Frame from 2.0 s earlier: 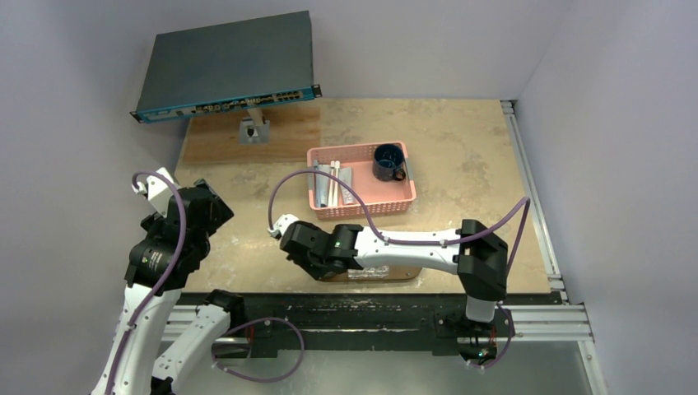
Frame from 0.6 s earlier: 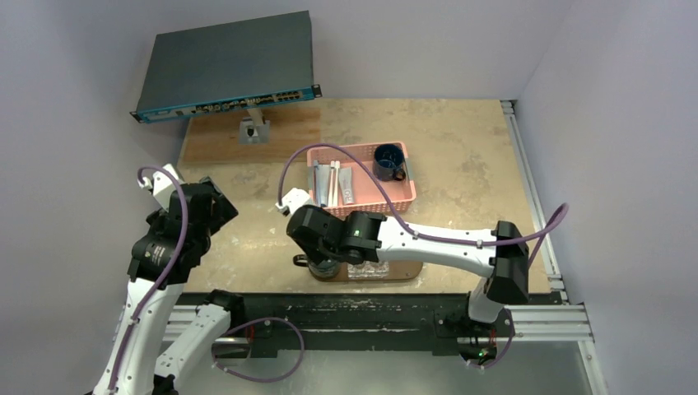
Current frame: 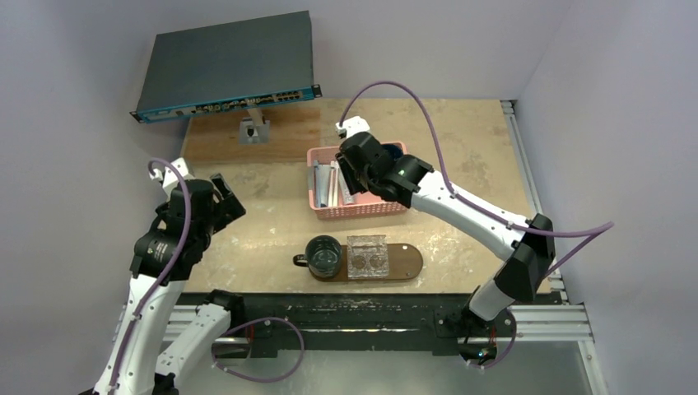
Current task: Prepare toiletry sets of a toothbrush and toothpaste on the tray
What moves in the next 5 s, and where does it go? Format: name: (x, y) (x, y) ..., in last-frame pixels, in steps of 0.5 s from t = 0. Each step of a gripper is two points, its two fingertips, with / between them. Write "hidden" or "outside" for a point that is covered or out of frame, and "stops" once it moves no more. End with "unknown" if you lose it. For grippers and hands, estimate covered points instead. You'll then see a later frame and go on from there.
dark blue mug: (389, 163) (389, 163) (389, 163) (389, 163) (388, 162) (388, 161) (392, 164) (401, 175) (412, 199) (412, 220) (412, 240)
robot's left gripper: (199, 221)/(235, 201) (205, 220)/(241, 202) (209, 219)/(245, 201) (212, 218)/(247, 202) (213, 218)/(248, 202) (213, 218)/(249, 202) (213, 218)/(248, 202) (215, 217)/(251, 201) stops
robot's right gripper: (351, 179)/(365, 173) (363, 155)/(378, 149) (362, 150)/(377, 146) (367, 155)/(381, 153) (371, 160)/(377, 159) (374, 161)/(376, 161) (373, 150)/(375, 149) (389, 177)/(391, 176) (397, 205)/(399, 204) (397, 233)/(399, 232) (401, 248)/(403, 247)

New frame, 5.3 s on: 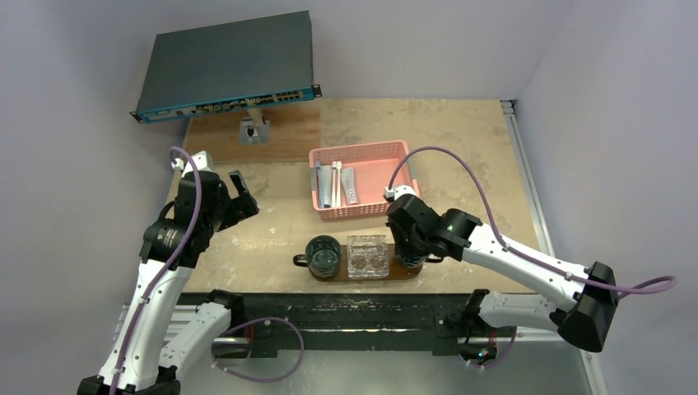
robot's left gripper: (219, 216)/(254, 201) (219, 216)/(254, 201) (219, 216)/(254, 201) (219, 216)/(254, 201) (219, 216)/(254, 201) (219, 216)/(254, 201) (219, 216)/(255, 201) (222, 215)/(257, 202) (238, 214)/(272, 206) (253, 216)/(286, 210) (262, 217)/(292, 212)
robot's right gripper: (398, 249)/(400, 248) (394, 249)/(396, 248) (394, 254)/(396, 253) (393, 256)/(395, 256) (391, 258)/(395, 256) (392, 254)/(401, 251) (390, 233)/(401, 230) (368, 208)/(380, 203) (349, 183)/(362, 179) (337, 175)/(350, 172) (345, 172)/(357, 170)

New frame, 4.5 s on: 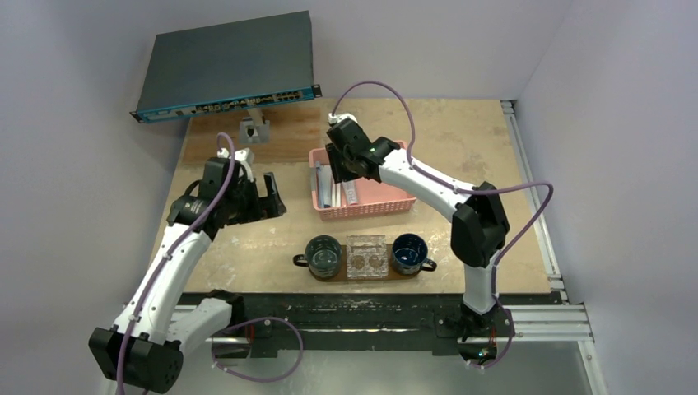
toothpaste tube with red cap: (350, 185) (350, 185) (350, 185) (352, 185) (354, 185) (362, 181) (374, 175) (366, 180) (350, 202) (339, 218) (337, 220)
robot's left gripper: (252, 215)/(285, 209) (262, 217)/(292, 212) (265, 218)/(294, 213) (266, 219)/(294, 214) (267, 220)/(295, 214) (273, 218)/(300, 213) (283, 213)/(308, 207) (294, 209)/(315, 202) (300, 204)/(318, 199) (308, 208)/(319, 205) (314, 210)/(318, 209)
robot's right gripper: (337, 176)/(350, 172) (343, 172)/(356, 170) (347, 177)/(361, 175) (343, 182)/(354, 181) (348, 180)/(349, 180) (363, 165)/(364, 165) (370, 156)/(371, 156) (358, 166)/(359, 166) (337, 193)/(338, 192) (324, 214)/(324, 213) (321, 216)/(321, 215)

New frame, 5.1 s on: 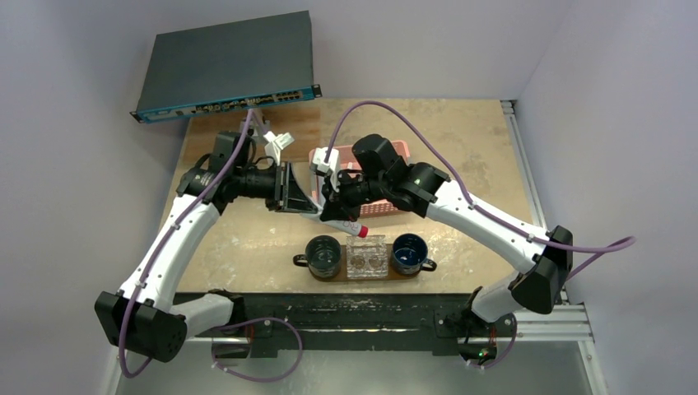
toothpaste tube with red cap: (337, 220) (337, 220) (331, 222) (327, 235) (329, 253) (330, 256) stops
robot's left gripper: (315, 210)/(317, 209) (317, 209)/(318, 209) (315, 213)/(316, 213) (312, 225)/(313, 226) (309, 243)/(310, 244) (313, 243)/(313, 245) (314, 243)/(314, 244) (312, 242)/(313, 244) (312, 242)/(313, 244) (314, 237)/(317, 245) (318, 241)/(318, 245)
robot's right gripper: (321, 216)/(321, 215) (319, 222)/(323, 207) (330, 212)/(339, 189) (337, 239)/(342, 212) (329, 260)/(325, 234) (319, 261)/(317, 253) (319, 264)/(315, 248) (327, 274)/(323, 257) (327, 270)/(327, 266) stops

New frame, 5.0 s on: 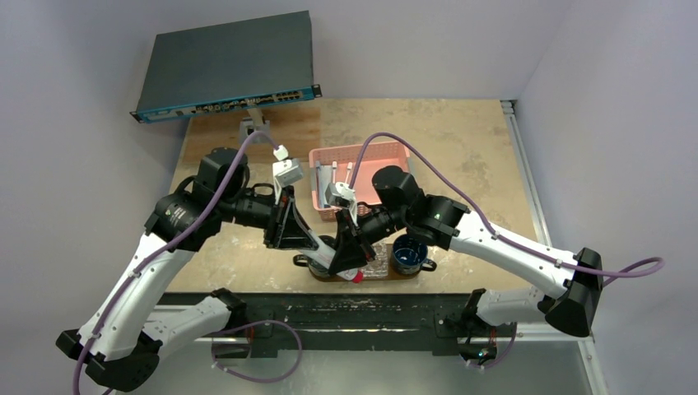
toothpaste tube with red cap: (330, 260) (330, 261) (329, 258) (335, 251) (349, 239) (353, 230) (358, 229) stops
robot's left gripper: (318, 241)/(318, 245) (318, 242)/(318, 245) (319, 242)/(320, 244) (328, 238)/(329, 240) (348, 227)/(349, 229) (352, 219)/(354, 220) stops
robot's right gripper: (328, 270)/(327, 266) (328, 271)/(327, 262) (330, 264)/(330, 246) (341, 231)/(351, 213) (366, 207)/(385, 195) (392, 202)/(413, 197) (396, 209)/(418, 205) stops

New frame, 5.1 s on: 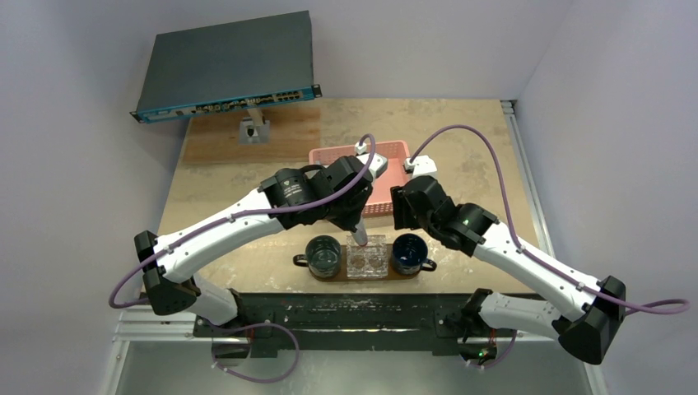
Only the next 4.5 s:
toothpaste tube with red cap: (359, 229) (358, 230) (357, 234) (356, 238) (354, 242) stops
robot's left gripper: (357, 218)/(359, 220) (356, 220)/(358, 221) (354, 224)/(356, 226) (358, 224)/(360, 226) (356, 227)/(357, 228) (356, 231)/(358, 232) (357, 232)/(359, 234) (356, 232)/(360, 234) (353, 228)/(362, 234) (350, 209)/(368, 220)
robot's right gripper: (395, 212)/(418, 208) (395, 212)/(417, 208) (395, 214)/(417, 209) (395, 215)/(418, 210) (395, 215)/(417, 210) (393, 216)/(416, 211) (393, 216)/(417, 211) (392, 216)/(417, 211) (392, 216)/(418, 210) (383, 205)/(410, 199)

